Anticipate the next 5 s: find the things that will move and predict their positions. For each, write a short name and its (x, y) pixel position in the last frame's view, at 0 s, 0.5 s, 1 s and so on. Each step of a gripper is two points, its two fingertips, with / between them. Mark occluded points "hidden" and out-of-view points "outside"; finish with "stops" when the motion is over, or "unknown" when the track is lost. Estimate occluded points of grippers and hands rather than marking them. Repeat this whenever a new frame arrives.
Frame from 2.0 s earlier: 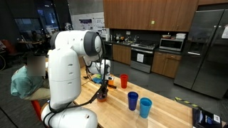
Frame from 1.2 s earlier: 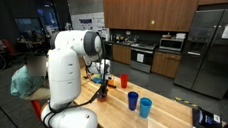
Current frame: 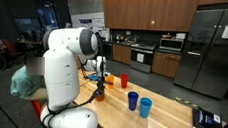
gripper: (100, 94)/(100, 94) (98, 92)/(98, 91) (101, 94)/(99, 92) (104, 100)/(102, 97) (104, 99)/(103, 99) (103, 99)/(103, 98) (103, 97)/(101, 94) (102, 96)/(100, 93) (102, 97)/(100, 95) stops

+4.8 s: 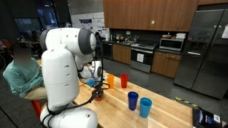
pink bowl: (98, 94) (97, 94) (97, 93) (96, 93) (95, 91) (95, 89) (95, 88) (97, 87) (100, 86) (106, 88) (110, 93)
green bowl: (98, 95) (97, 94) (97, 94) (96, 94) (96, 93) (95, 92) (96, 91) (96, 91) (100, 90) (106, 90) (110, 95)
gripper: (100, 97)/(100, 97) (100, 97)/(99, 95) (100, 96)/(99, 96) (99, 93)/(98, 93) (97, 90)/(97, 90) (97, 91)/(97, 90) (98, 90)/(98, 90) (99, 89)/(98, 89) (101, 90)/(101, 89) (109, 91)/(109, 90) (116, 96)/(116, 96)

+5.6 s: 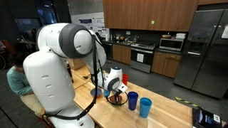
pink bowl: (115, 99) (116, 101) (116, 101) (116, 100) (116, 99) (116, 98) (115, 96) (114, 94) (113, 92) (112, 87) (118, 90)
green bowl: (115, 100) (116, 102) (116, 102) (116, 101) (116, 100) (116, 100) (115, 98) (114, 97) stops
gripper: (116, 103)/(116, 103) (118, 107)/(117, 104) (118, 108)/(117, 102) (117, 105)/(117, 103) (117, 104)/(117, 103) (117, 103)/(117, 103) (117, 100)/(117, 100) (115, 97)/(115, 96) (113, 96)/(113, 95) (113, 89)/(113, 89) (118, 92)/(118, 92)

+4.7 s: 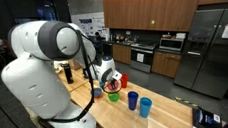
pink bowl: (113, 85) (121, 92) (125, 96) (125, 100) (124, 102) stops
gripper: (114, 89)/(114, 89) (121, 95)/(121, 94) (125, 99)/(125, 99) (125, 103)/(125, 103) (123, 105)/(123, 104) (120, 102)/(120, 97) (105, 95)/(103, 87) (100, 95)/(97, 88) (100, 96)/(97, 88) (102, 95)/(99, 88) (103, 96)/(100, 89)

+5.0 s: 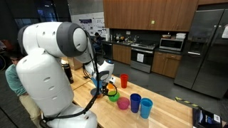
gripper: (103, 96)/(100, 89) (103, 96)/(99, 90) (101, 95)/(96, 90) (102, 95)/(97, 91) (100, 94)/(99, 93) (101, 94)/(98, 92) (100, 93)/(99, 92) (101, 93)/(98, 92) (99, 92)/(99, 92) (99, 92)/(99, 92) (96, 89)/(96, 89)

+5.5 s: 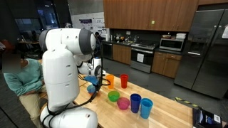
blue bowl: (92, 89) (93, 92) (93, 92) (91, 92) (89, 91) (90, 91) (93, 90) (95, 89) (95, 87) (100, 91) (104, 96)
gripper: (97, 90)/(96, 90) (98, 93)/(97, 93) (97, 93)/(97, 93) (96, 94)/(96, 93) (93, 92)/(92, 92) (93, 92)/(93, 92) (98, 90)/(98, 90) (98, 89)/(98, 89) (98, 87)/(98, 87) (104, 91)/(104, 91) (107, 98)/(107, 97)

